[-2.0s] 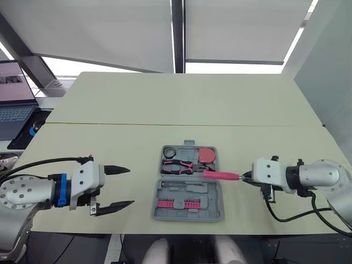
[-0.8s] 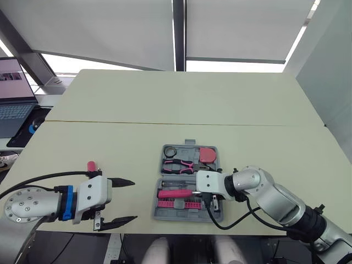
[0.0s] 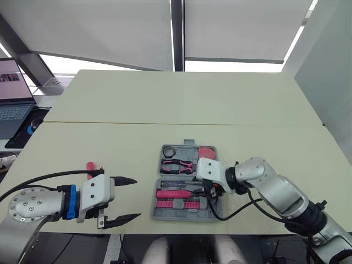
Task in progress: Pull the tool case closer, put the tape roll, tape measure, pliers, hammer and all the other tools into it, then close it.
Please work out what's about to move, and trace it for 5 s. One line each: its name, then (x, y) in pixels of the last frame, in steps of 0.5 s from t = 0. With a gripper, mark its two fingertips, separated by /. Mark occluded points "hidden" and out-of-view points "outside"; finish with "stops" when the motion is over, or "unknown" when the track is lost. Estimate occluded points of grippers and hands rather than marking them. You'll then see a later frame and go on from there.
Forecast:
pink-handled screwdriver: (91, 186) (91, 186) (92, 186) (92, 186) (92, 186) (93, 186) (90, 189) (93, 186) (95, 185) (96, 184) (114, 186)
left gripper: (137, 182)/(141, 214) (140, 183)/(144, 216) (142, 184)/(145, 217) (94, 179)/(108, 199) (45, 174)/(72, 182) (30, 195)/(58, 195) (33, 198)/(60, 198) (43, 200)/(70, 196) (69, 184)/(95, 178) (87, 177)/(105, 172) (110, 179)/(120, 176)
right gripper: (193, 191)/(193, 194) (193, 192)/(193, 194) (186, 193)/(186, 195) (223, 177)/(223, 179) (260, 162)/(260, 164) (280, 177)/(273, 187) (273, 166)/(264, 185) (229, 152)/(229, 179) (213, 156)/(215, 186) (210, 159)/(212, 188) (210, 161)/(211, 190)

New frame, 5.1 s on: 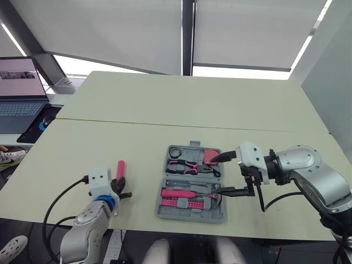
pink-handled screwdriver: (118, 186) (133, 182) (133, 183) (133, 183) (131, 184) (128, 185) (127, 184) (98, 184) (104, 181) (110, 178) (117, 173)
left gripper: (115, 180)/(124, 177) (128, 176)/(138, 173) (122, 175)/(137, 173) (115, 167)/(126, 178) (120, 163)/(123, 178) (120, 174)/(135, 170) (123, 179)/(130, 180) (93, 178)/(101, 178) (100, 178)/(107, 179) (106, 177)/(113, 179) (113, 174)/(120, 176)
right gripper: (210, 161)/(211, 191) (211, 162)/(212, 192) (210, 159)/(212, 188) (205, 158)/(205, 190) (198, 166)/(197, 199) (194, 167)/(194, 201) (195, 168)/(195, 203) (192, 167)/(191, 202) (189, 169)/(188, 203) (186, 170)/(184, 203) (184, 169)/(181, 199)

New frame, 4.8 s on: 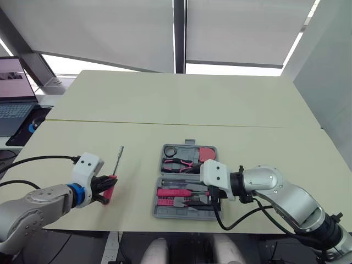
pink-handled screwdriver: (113, 176) (122, 168) (124, 170) (124, 170) (125, 170) (125, 171) (135, 179) (162, 195) (188, 210) stops
left gripper: (110, 177)/(117, 180) (117, 169)/(125, 169) (115, 174)/(132, 175) (112, 173)/(132, 171) (116, 172)/(136, 171) (120, 172)/(136, 171) (130, 179)/(138, 179) (157, 194)/(162, 198) (183, 208)/(183, 216) (184, 210)/(186, 218) (185, 209)/(186, 217)
right gripper: (184, 172)/(182, 203) (183, 164)/(179, 193) (182, 162)/(178, 191) (182, 159)/(176, 188) (181, 159)/(176, 188) (183, 158)/(179, 188) (196, 162)/(195, 193) (217, 174)/(219, 205) (237, 186)/(242, 217) stops

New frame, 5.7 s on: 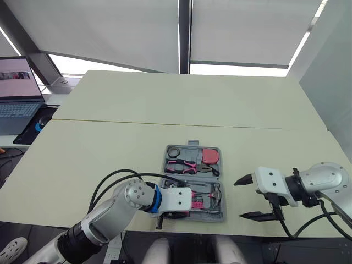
pink-handled hammer: (190, 194) (190, 194) (190, 194) (190, 194) (190, 194) (190, 194) (190, 194) (190, 196) (190, 200) (191, 203) (190, 204)
pink-handled screwdriver: (188, 210) (189, 212) (189, 212) (189, 212) (189, 212) (189, 212) (189, 212) (190, 214) (189, 219) (189, 223) (188, 224)
grey tool case: (192, 183) (192, 183) (192, 183) (192, 183) (192, 183) (192, 183) (192, 183) (191, 185) (191, 189) (192, 192) (191, 193)
left gripper: (186, 207)/(187, 216) (180, 202)/(180, 209) (177, 206)/(177, 208) (175, 208)/(175, 211) (168, 194)/(168, 197) (160, 180)/(160, 183) (163, 175)/(163, 176) (166, 177)/(166, 178) (166, 180)/(166, 181) (166, 182)/(166, 184) (161, 184)/(161, 186)
right gripper: (233, 185)/(239, 216) (232, 184)/(237, 215) (232, 183)/(236, 213) (230, 182)/(234, 212) (230, 181)/(232, 199) (229, 180)/(230, 185) (221, 178)/(221, 179) (216, 178)/(216, 180) (217, 183)/(217, 184) (218, 186)/(218, 188) (224, 187)/(224, 188)

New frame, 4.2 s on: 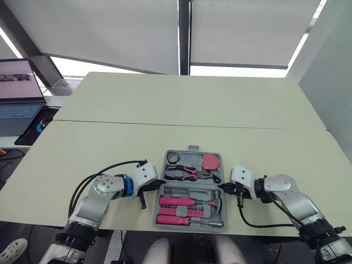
left gripper: (166, 182)/(166, 183) (167, 183)/(167, 184) (158, 186)/(158, 187) (162, 197)/(162, 198) (180, 210)/(180, 212) (186, 211)/(186, 213) (185, 213)/(185, 215) (184, 214)/(184, 216) (185, 215)/(185, 217) (185, 216)/(185, 218) (182, 217)/(182, 219)
right gripper: (218, 185)/(218, 186) (218, 187)/(218, 189) (229, 186)/(229, 188) (236, 185)/(236, 187) (237, 186)/(237, 187) (239, 186)/(239, 187) (239, 183)/(239, 185) (233, 174)/(233, 175) (219, 161)/(218, 162) (211, 160)/(206, 161) (208, 156)/(200, 159)

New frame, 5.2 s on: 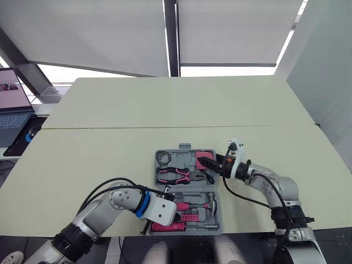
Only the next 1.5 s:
grey tool case: (185, 193) (186, 197) (186, 207) (186, 214)
left gripper: (181, 217)/(181, 219) (167, 224)/(166, 226) (135, 226)/(135, 228) (120, 214)/(120, 216)
right gripper: (207, 155)/(197, 158) (207, 157)/(200, 174) (219, 171)/(220, 198) (238, 184)/(243, 216)

